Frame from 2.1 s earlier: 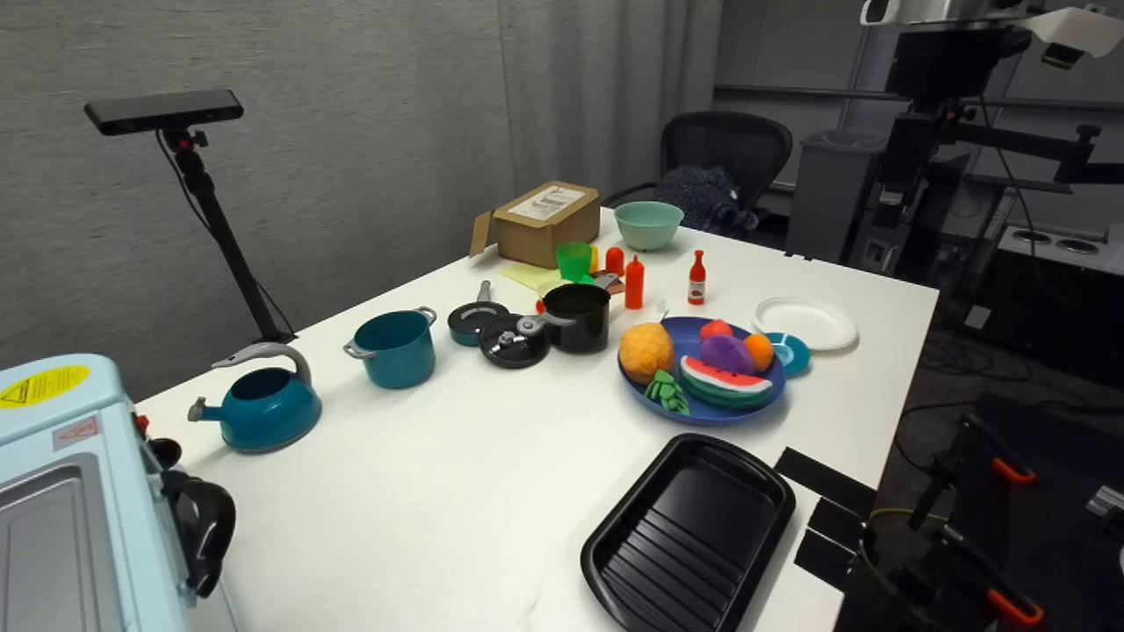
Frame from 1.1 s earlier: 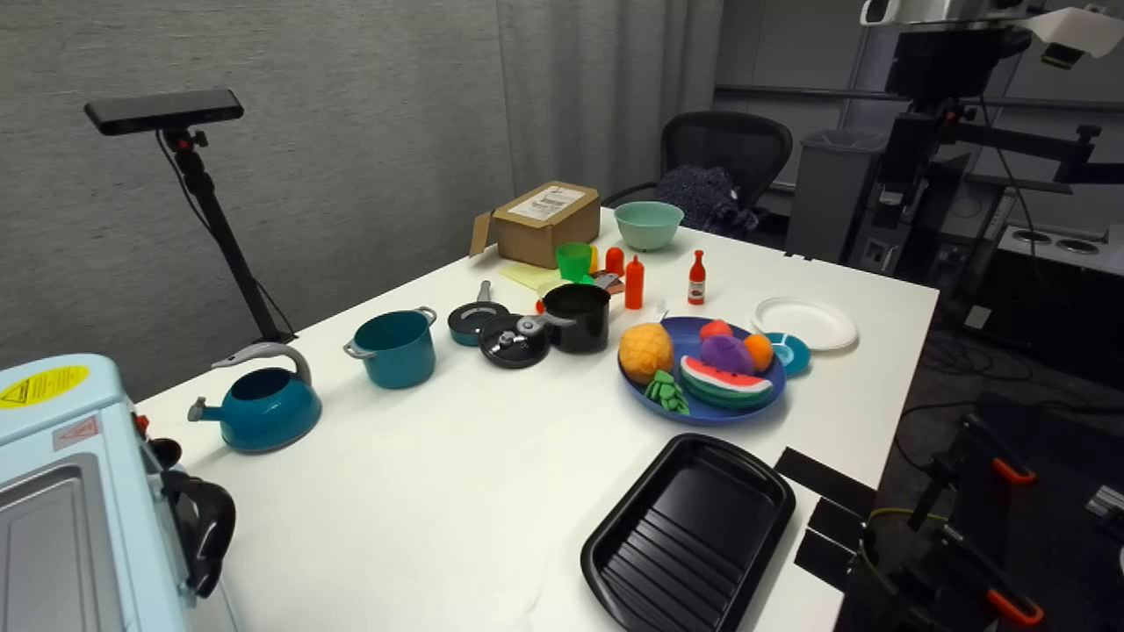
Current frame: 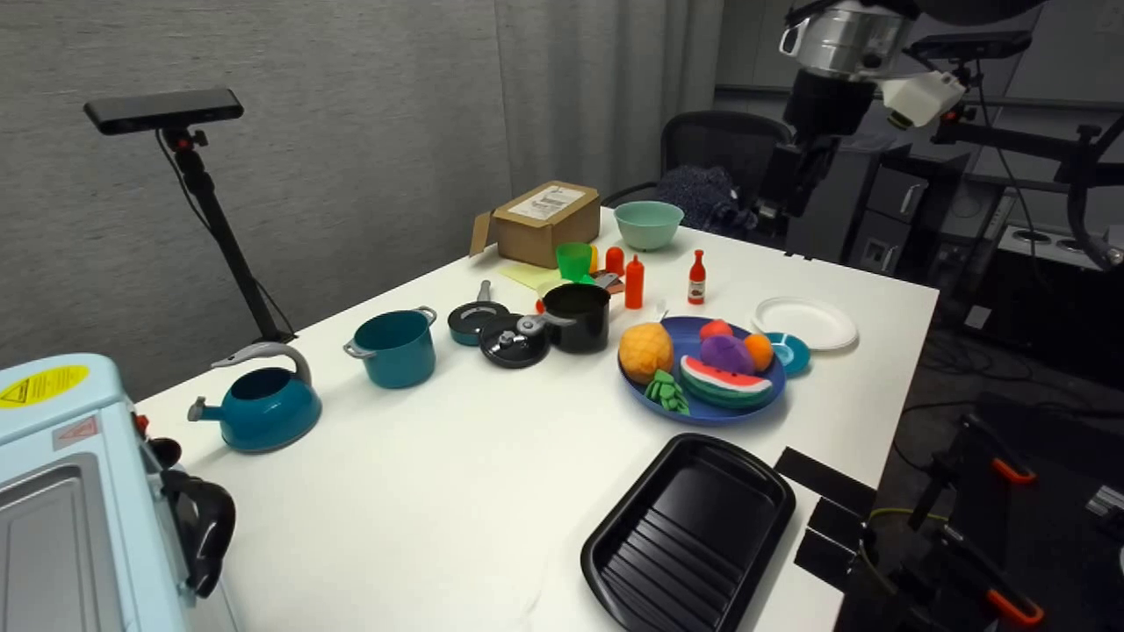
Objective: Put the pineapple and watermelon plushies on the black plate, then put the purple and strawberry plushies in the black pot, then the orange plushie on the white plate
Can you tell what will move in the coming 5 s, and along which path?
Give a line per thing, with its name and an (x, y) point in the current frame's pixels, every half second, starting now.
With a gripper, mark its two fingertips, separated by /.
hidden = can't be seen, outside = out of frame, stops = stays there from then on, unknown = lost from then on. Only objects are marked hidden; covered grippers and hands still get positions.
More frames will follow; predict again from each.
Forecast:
pineapple plushie: (652, 365) (652, 365) (652, 365) (652, 365) (652, 365) (652, 365) (653, 363) (657, 358) (659, 348) (639, 344) (697, 392)
gripper: (794, 213)/(766, 233) (779, 223)/(751, 243) (770, 231)/(734, 247) (721, 261)/(679, 275) (698, 305)/(649, 315) (685, 330)/(636, 342) (673, 340)/(626, 355) (684, 348)/(655, 362) (675, 342)/(669, 345) (649, 339)/(646, 342) (687, 372)/(687, 376)

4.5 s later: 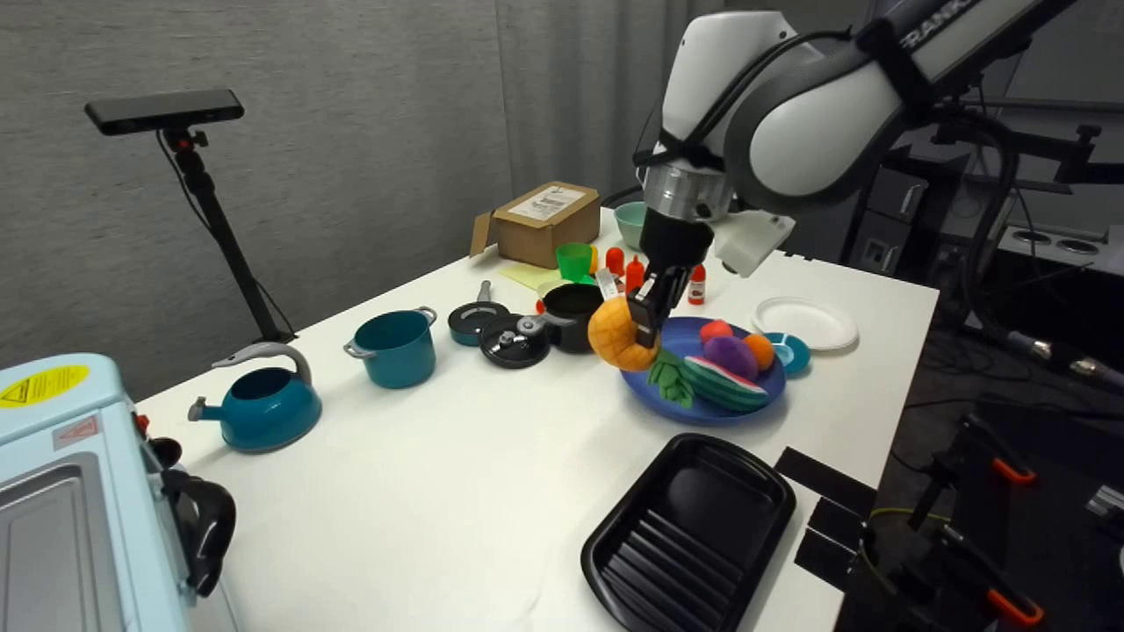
pineapple plushie: (638, 344) (702, 395) (766, 446) (752, 459) (738, 472) stops
gripper: (649, 339)/(645, 343) (693, 375)/(693, 380) (765, 429)/(770, 435) (743, 436)/(747, 442) (731, 424)/(750, 456) (704, 348)/(711, 393) (739, 318)/(725, 353) (755, 353)/(738, 386) (760, 362)/(733, 392) (764, 366)/(723, 388) (745, 376)/(720, 387)

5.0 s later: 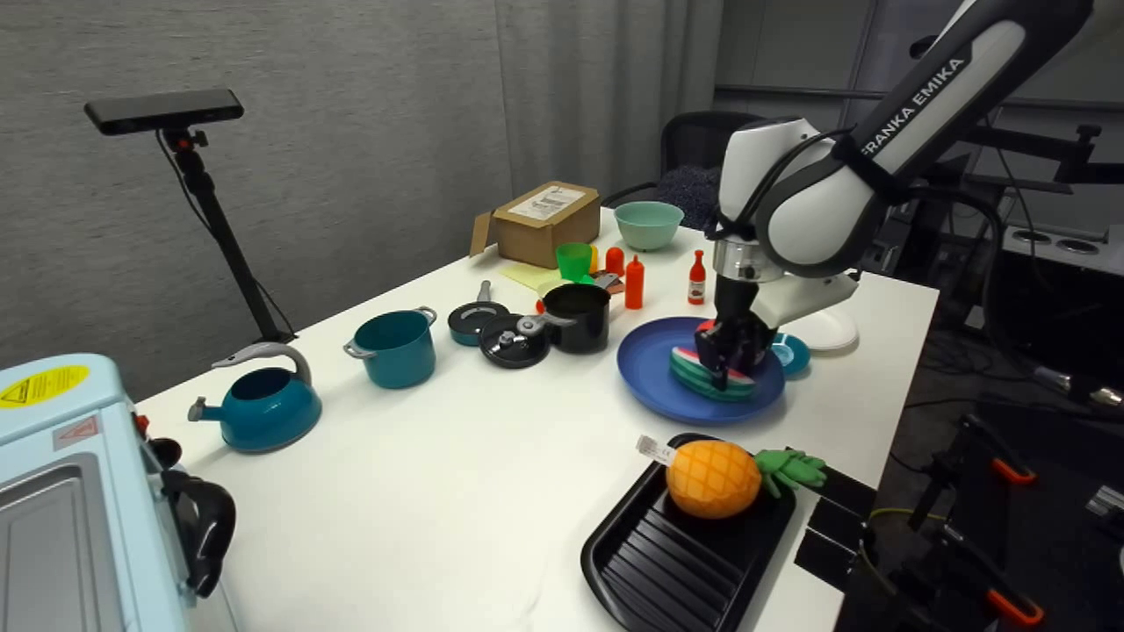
watermelon slice plushie: (711, 376) (703, 367) (678, 353) (655, 380) (662, 453) (670, 523) (678, 541) (687, 560) stops
gripper: (745, 376)/(720, 387) (728, 378)/(724, 380) (709, 346)/(707, 348) (684, 380)/(684, 383) (688, 461)/(690, 467) (701, 497)/(705, 502) (688, 484)/(705, 516) (649, 356)/(653, 406) (674, 243)/(649, 272) (696, 234)/(665, 260) (696, 235)/(665, 261)

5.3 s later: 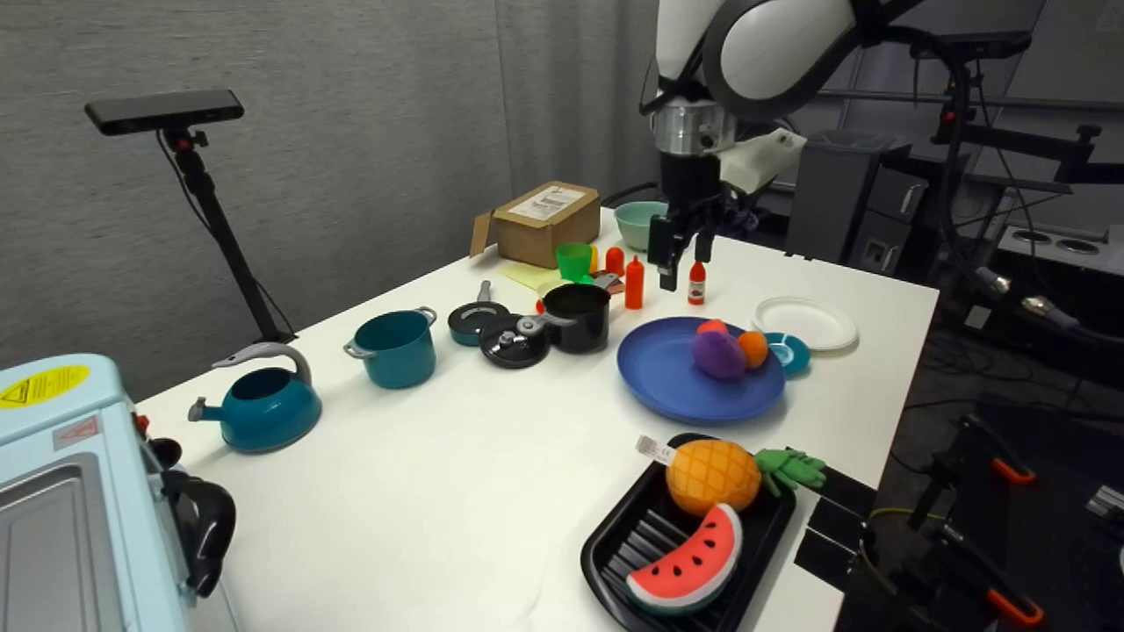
purple plushie: (718, 355) (719, 355) (719, 354) (710, 347) (678, 325) (620, 285) (573, 258) (559, 265) (556, 280) (585, 311) (585, 311)
gripper: (702, 261)/(670, 288) (714, 312)/(685, 344) (747, 342)/(725, 379) (730, 354)/(721, 372) (693, 342)/(689, 349) (636, 305)/(631, 311) (582, 274)/(577, 279) (571, 291)/(564, 300) (575, 268)/(551, 294) (589, 263)/(560, 293) (627, 257)/(598, 288)

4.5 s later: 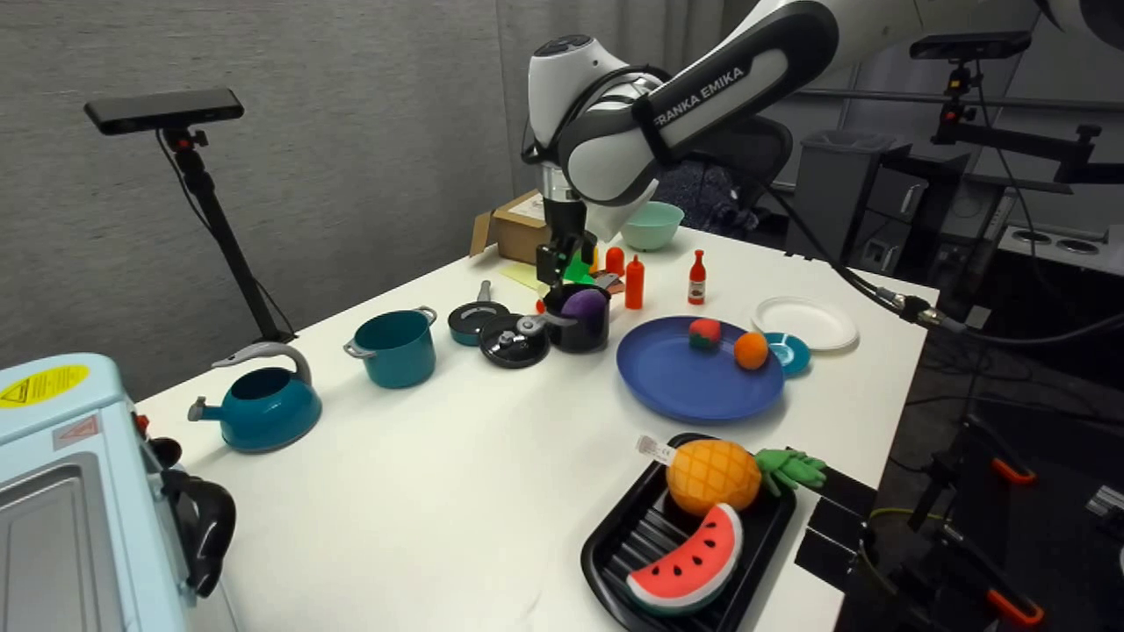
strawberry plushie: (704, 334) (704, 334) (704, 334) (704, 334) (701, 335) (659, 290) (621, 254) (599, 277) (578, 300) (569, 302) (569, 302)
gripper: (587, 263)/(559, 293) (623, 258)/(594, 289) (696, 278)/(669, 308) (711, 318)/(683, 346) (704, 328)/(688, 343) (682, 307)/(677, 311) (612, 247)/(607, 250) (573, 274)/(568, 277) (587, 277)/(565, 294) (639, 260)/(609, 288) (722, 290)/(694, 320)

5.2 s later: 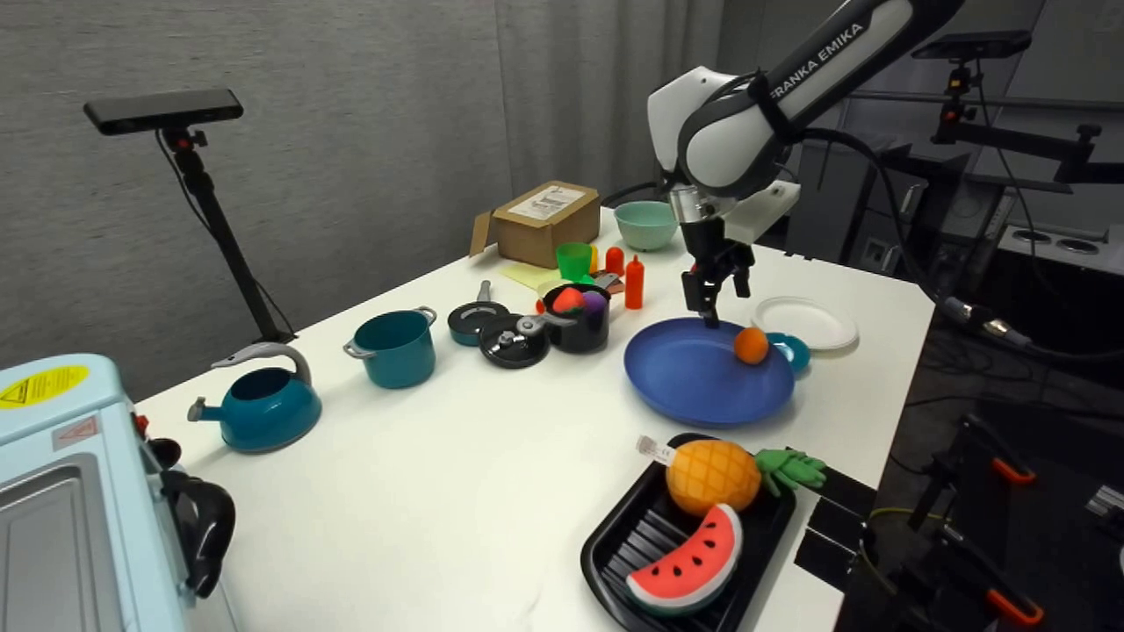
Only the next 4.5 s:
orange plushie: (750, 346) (750, 346) (750, 351) (740, 341) (731, 330) (770, 290) (803, 295) (809, 303) (815, 311) (820, 318)
gripper: (743, 296)/(715, 326) (770, 322)/(744, 354) (759, 335)/(736, 362) (751, 350)/(743, 361) (732, 328)/(727, 332) (774, 286)/(769, 289) (806, 292)/(800, 295) (813, 298)/(806, 300) (830, 296)/(808, 304) (837, 287)/(791, 304)

